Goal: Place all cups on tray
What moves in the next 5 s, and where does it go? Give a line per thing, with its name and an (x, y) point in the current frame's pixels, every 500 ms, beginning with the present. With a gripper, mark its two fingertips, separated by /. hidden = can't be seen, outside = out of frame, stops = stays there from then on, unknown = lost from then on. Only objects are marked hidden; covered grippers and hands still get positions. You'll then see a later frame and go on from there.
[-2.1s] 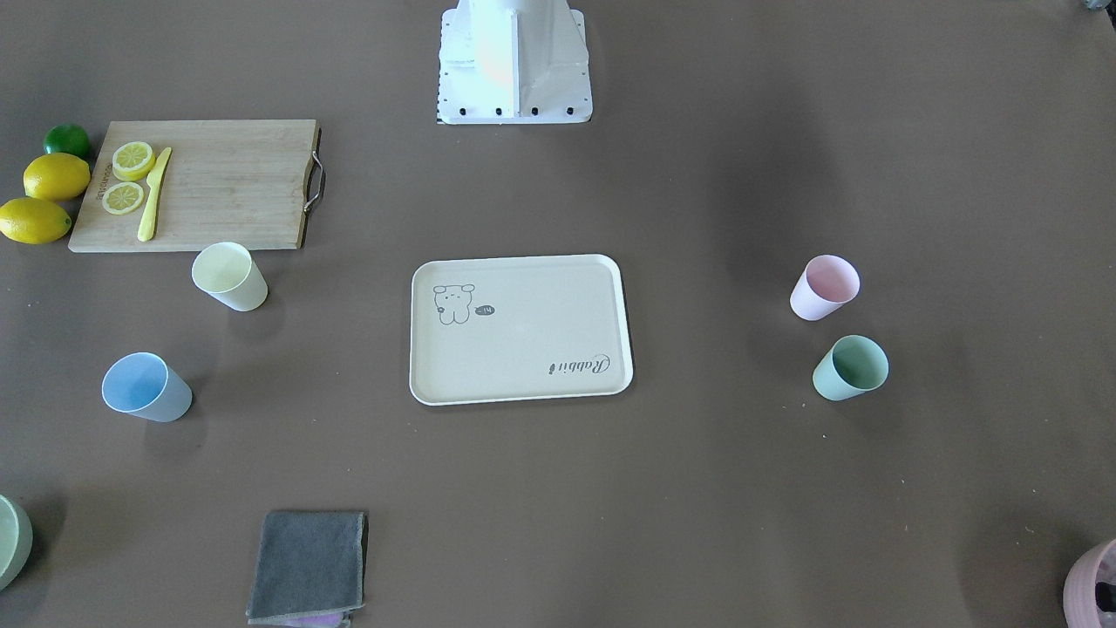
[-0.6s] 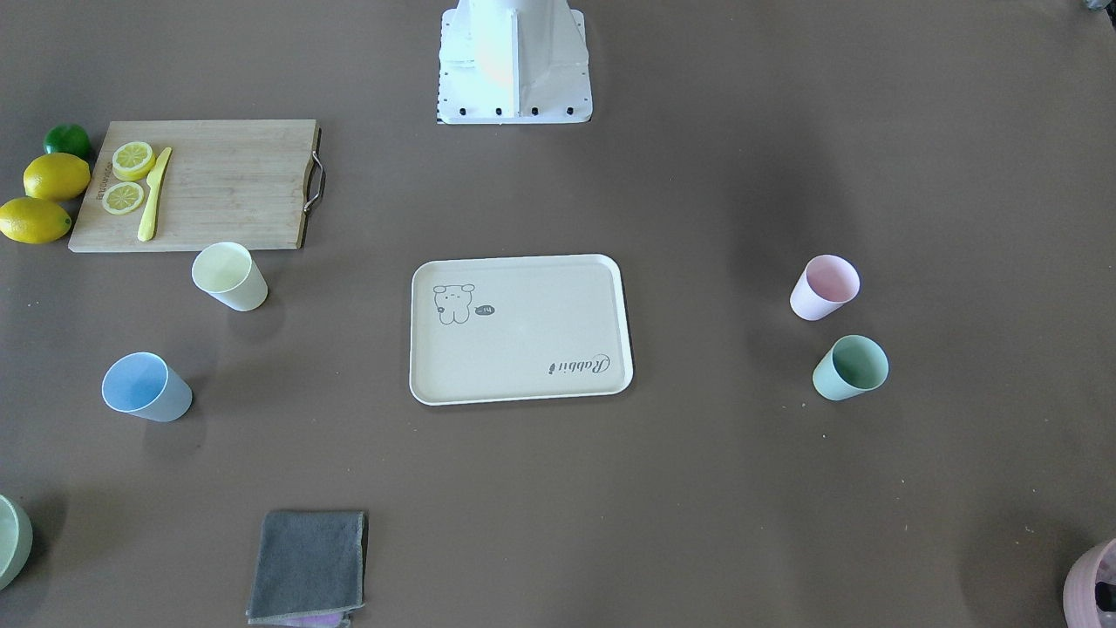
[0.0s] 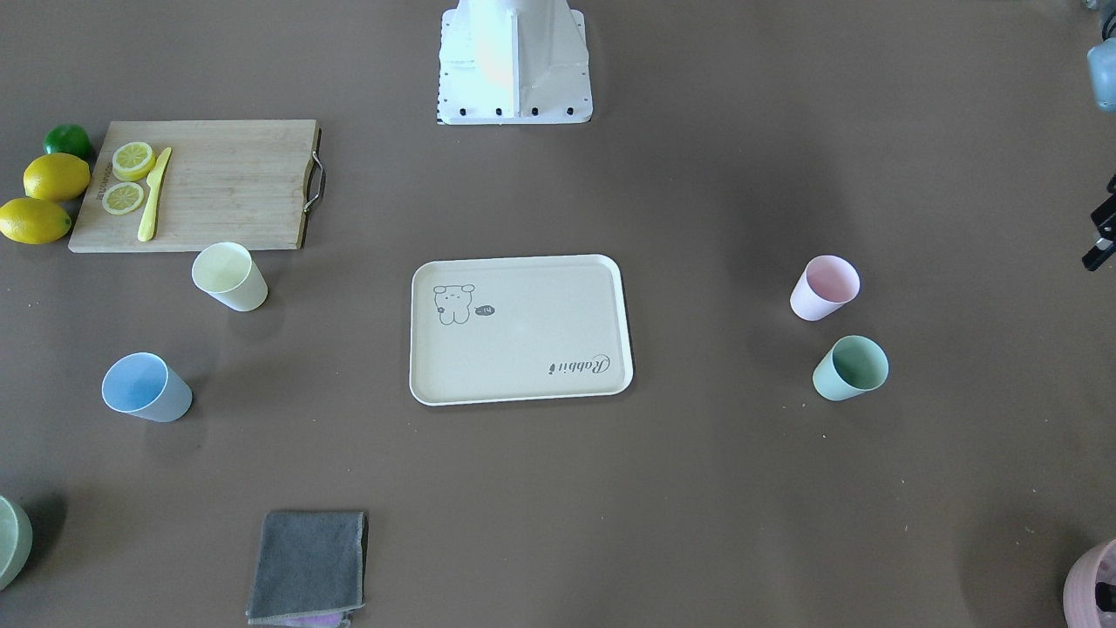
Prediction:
green cup: (851, 368) (851, 368) (851, 368) (851, 368) (847, 368) (816, 363) (705, 340) (631, 335) (610, 346) (600, 351) (600, 351)
robot's left gripper: outside/(1084, 271) (1027, 343)/(961, 322) (922, 369)/(862, 355) (891, 374)/(851, 366) (876, 377)/(871, 376) (853, 375)/(851, 374) (724, 344)/(722, 344) (630, 334)/(628, 334) (617, 351)/(614, 351) (637, 344)/(588, 343) (670, 334)/(601, 329)
robot's right gripper: outside (50, 305)/outside (90, 300)/(15, 301) (97, 295)/(24, 294) (93, 296)/(19, 296) (83, 309)/(29, 309) (90, 333)/(23, 333) (93, 351)/(23, 349) (96, 363)/(27, 361) (99, 373)/(32, 370) (119, 381)/(61, 378)

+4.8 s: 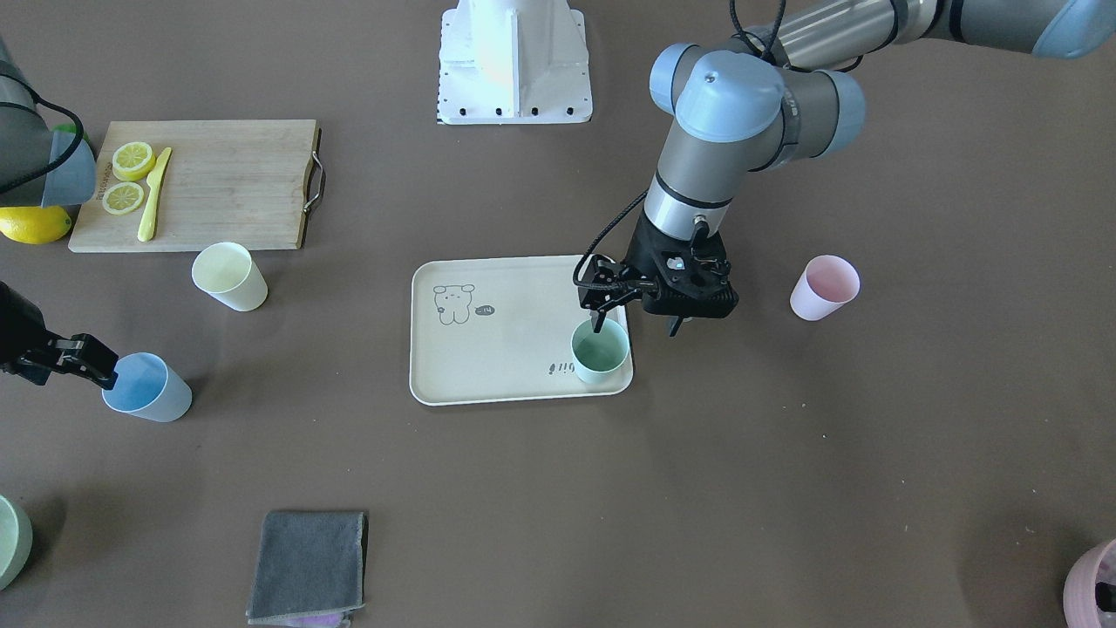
blue cup: (147, 387) (168, 392) (189, 396) (222, 396) (312, 374) (402, 352) (460, 338) stops
pink cup: (825, 288) (825, 288) (825, 288) (825, 288) (825, 288) (825, 288) (825, 288) (825, 288) (825, 288) (812, 285) (761, 271)
robot's left gripper: (660, 337)/(592, 334) (678, 335)/(608, 329) (696, 339)/(626, 334) (774, 321)/(704, 312) (870, 311)/(801, 302) (914, 304)/(844, 295) (920, 303)/(851, 294) (927, 305)/(862, 296) (875, 298)/(821, 290) (831, 293)/(828, 293) (802, 280)/(800, 279)
robot's right gripper: (111, 381)/(48, 378) (122, 379)/(81, 377) (128, 379)/(127, 379) (190, 388)/(188, 387) (333, 363)/(331, 362) (423, 324)/(422, 324) (457, 331)/(435, 325) (452, 324)/(387, 311) (346, 304)/(276, 297) (263, 299)/(190, 293) (180, 292)/(107, 288)

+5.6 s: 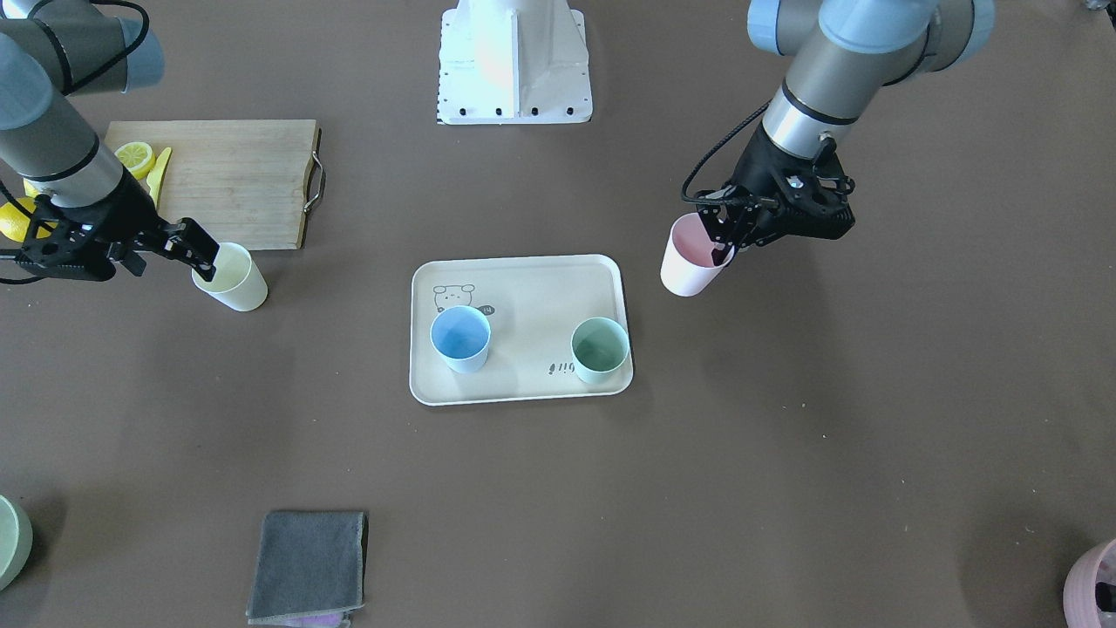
pink cup: (696, 255) (663, 250) (629, 246) (596, 241) (587, 257) (586, 267) (587, 275) stops
pale yellow cup: (228, 276) (261, 269) (294, 263) (326, 257) (395, 236) (421, 244) (433, 262) (441, 277) stops
robot's left gripper: (713, 267)/(711, 267) (675, 259)/(673, 259) (646, 252)/(644, 252) (616, 249)/(614, 248) (607, 266)/(605, 266) (602, 284)/(598, 284) (631, 288)/(575, 288) (637, 285)/(575, 284) (639, 285)/(576, 283) (652, 282)/(589, 281) (752, 262)/(683, 259)
robot's right gripper: (209, 276)/(144, 271) (234, 275)/(173, 271) (238, 270)/(215, 268) (290, 251)/(288, 251) (371, 225)/(369, 225) (414, 218)/(412, 217) (417, 239)/(416, 239) (422, 265)/(421, 264) (437, 268)/(414, 262) (446, 270)/(386, 256) (347, 284)/(278, 275)

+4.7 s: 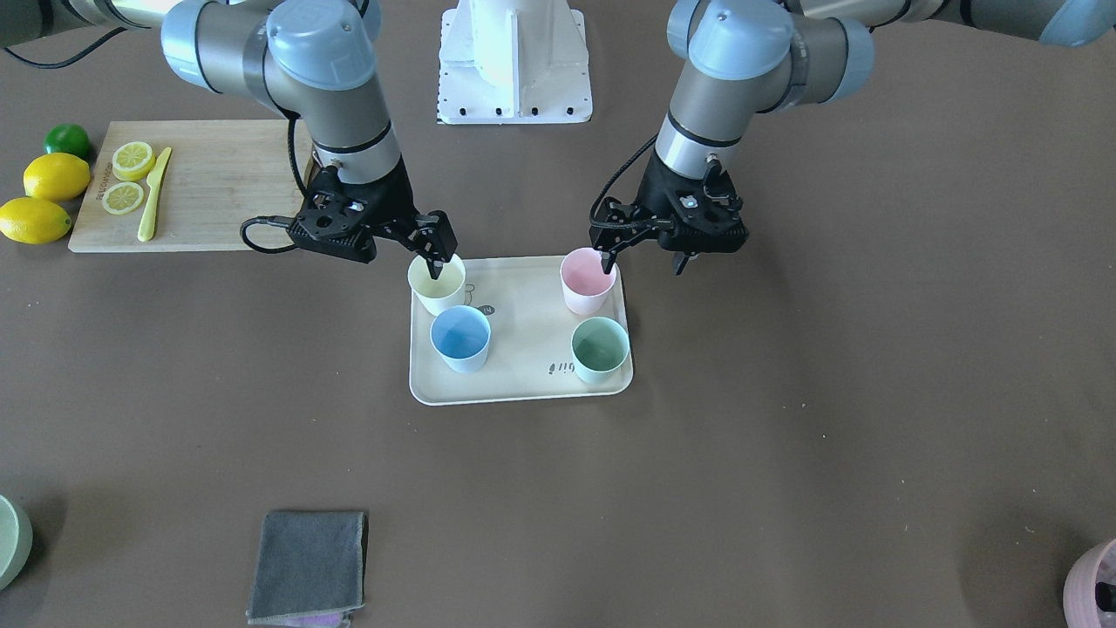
robot's left gripper: (668, 276)/(603, 275) (811, 260)/(740, 256) (1064, 253)/(981, 243) outside outside outside outside outside outside outside outside
robot's right gripper: (433, 273)/(371, 259) (284, 291)/(211, 285) (40, 281)/outside outside outside stops

